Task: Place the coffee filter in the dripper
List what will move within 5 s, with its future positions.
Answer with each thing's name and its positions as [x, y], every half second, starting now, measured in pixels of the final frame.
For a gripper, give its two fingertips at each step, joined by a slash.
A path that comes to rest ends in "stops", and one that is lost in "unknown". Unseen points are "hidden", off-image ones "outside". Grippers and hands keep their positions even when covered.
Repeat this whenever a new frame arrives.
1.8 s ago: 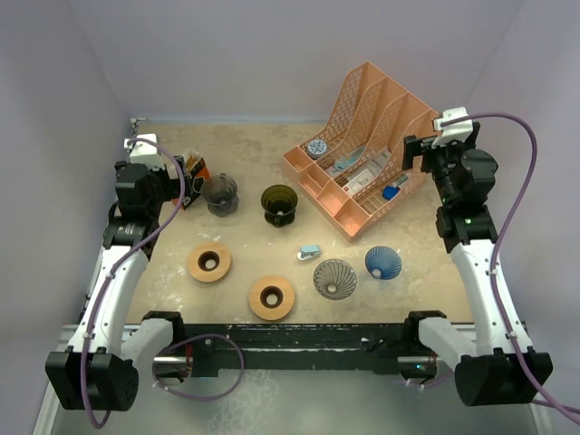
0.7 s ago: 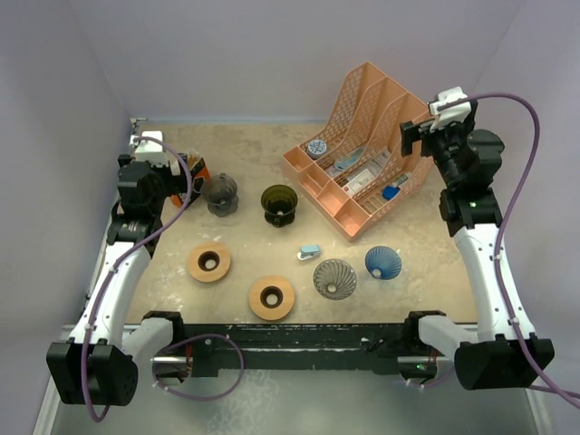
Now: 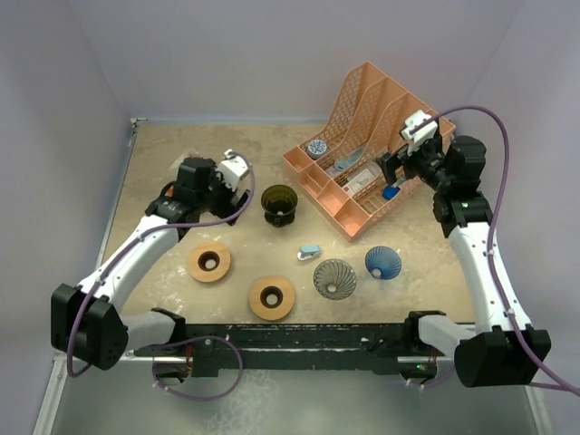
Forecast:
dark green glass cup: [279, 205] [279, 205] [280, 206] [271, 218] [267, 233] stops
robot's left gripper: [218, 187]/[242, 208] [277, 195]/[288, 216] [289, 214]/[292, 221] [277, 225]/[277, 227] [273, 241]/[274, 244] [270, 239]/[273, 255] [230, 207]/[242, 228] [191, 226]/[210, 245] [189, 242]/[206, 259] [194, 252]/[206, 263] [195, 252]/[204, 260]
robot's right gripper: [377, 157]/[408, 134] [374, 168]/[402, 145] [374, 171]/[404, 148] [374, 171]/[404, 147] [374, 173]/[402, 149] [374, 173]/[402, 149] [374, 172]/[403, 149] [368, 173]/[394, 147] stops

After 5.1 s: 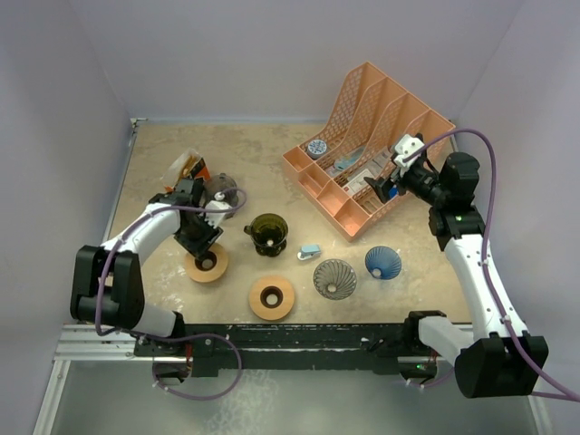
wooden ring holder: [206, 262] [235, 228] [258, 228] [267, 231] stops
robot's left gripper: [194, 249]/[202, 257] [220, 208]/[228, 218] [251, 212]/[258, 222] [257, 215]/[265, 224] [257, 215]/[265, 223] [256, 215]/[265, 224] [252, 210]/[264, 222] [240, 196]/[255, 209] [206, 183]/[229, 194] [179, 176]/[209, 185] [180, 176]/[209, 183]

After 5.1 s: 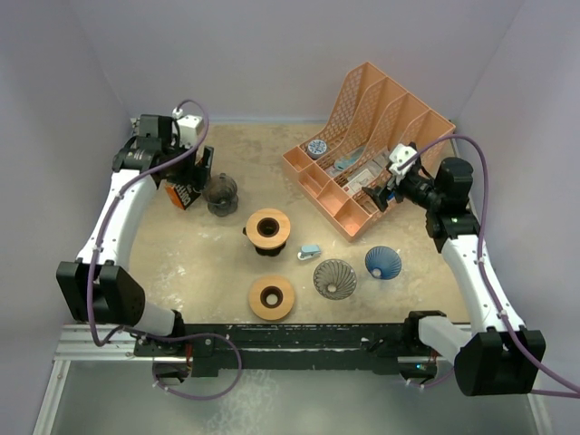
clear ribbed glass dripper: [334, 279] [334, 279] [334, 279] [334, 279] [334, 279] [333, 282] [328, 284] [298, 255] [271, 229] [269, 224] [273, 224]
robot's left gripper: [182, 175]/[210, 182] [202, 184]/[226, 196] [206, 187]/[229, 202] [201, 183]/[224, 198] [199, 182]/[223, 198] [199, 183]/[223, 199] [199, 181]/[223, 198] [197, 167]/[224, 183] [186, 159]/[217, 171] [191, 161]/[220, 175] [209, 176]/[230, 195]
robot's right gripper: [363, 186]/[385, 157] [362, 201]/[378, 170] [350, 236]/[353, 202] [328, 261]/[321, 232] [327, 274]/[321, 257] [327, 272]/[325, 268] [321, 271]/[321, 270] [293, 243]/[293, 242] [268, 212]/[268, 211] [270, 210]/[270, 209] [274, 210]/[274, 210]

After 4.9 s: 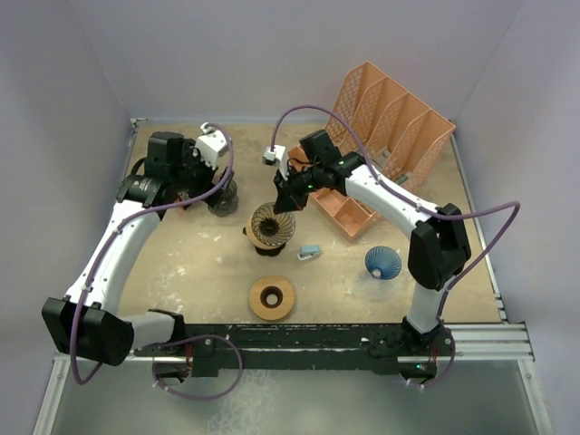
robot's left gripper: [205, 173]/[229, 191] [226, 198]/[238, 224] [254, 218]/[253, 247] [264, 225]/[258, 248] [262, 230]/[259, 244] [260, 230]/[259, 240] [263, 231]/[263, 239] [269, 233]/[268, 241] stops

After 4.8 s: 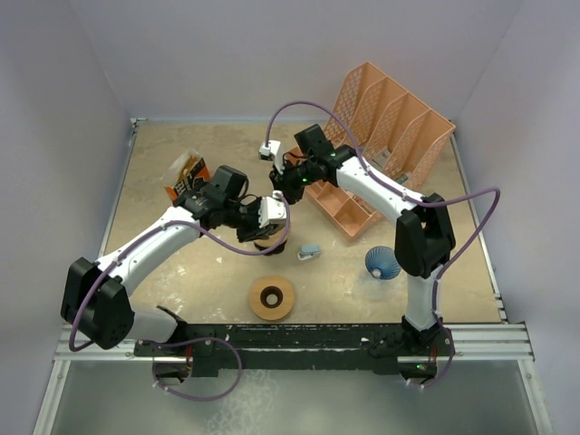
robot's left gripper: [268, 230]/[268, 236] [268, 230]/[268, 236] [267, 230]/[268, 237] [268, 232]/[268, 238] [268, 232]/[269, 239] [269, 233]/[269, 239] [268, 231]/[268, 238] [267, 230]/[267, 240] [264, 228]/[266, 243] [264, 221]/[267, 242] [252, 198]/[262, 218]
robot's right gripper: [273, 205]/[274, 201] [273, 204]/[274, 201] [272, 204]/[274, 200] [273, 203]/[275, 200] [273, 204]/[274, 200] [273, 204]/[274, 200] [272, 204]/[274, 200] [274, 208]/[276, 202] [275, 205]/[279, 195] [282, 198]/[286, 187] [291, 189]/[295, 176]

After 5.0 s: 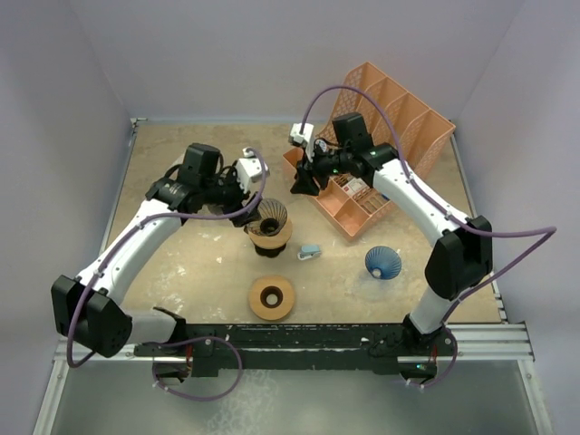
robot's left gripper: [250, 198]/[261, 217] [246, 200]/[257, 209] [252, 208]/[258, 212] [255, 210]/[258, 212] [259, 211]/[261, 213] [259, 211]/[261, 213] [258, 210]/[261, 213] [257, 198]/[267, 205] [223, 178]/[239, 186] [169, 161]/[189, 164] [171, 157]/[184, 160]
robot's right gripper: [291, 191]/[294, 178] [285, 207]/[288, 192] [281, 213]/[284, 199] [279, 214]/[281, 204] [279, 215]/[281, 205] [278, 213]/[279, 204] [277, 215]/[279, 201] [278, 209]/[281, 193] [312, 180]/[318, 161] [343, 182]/[353, 163] [357, 177]/[370, 158]

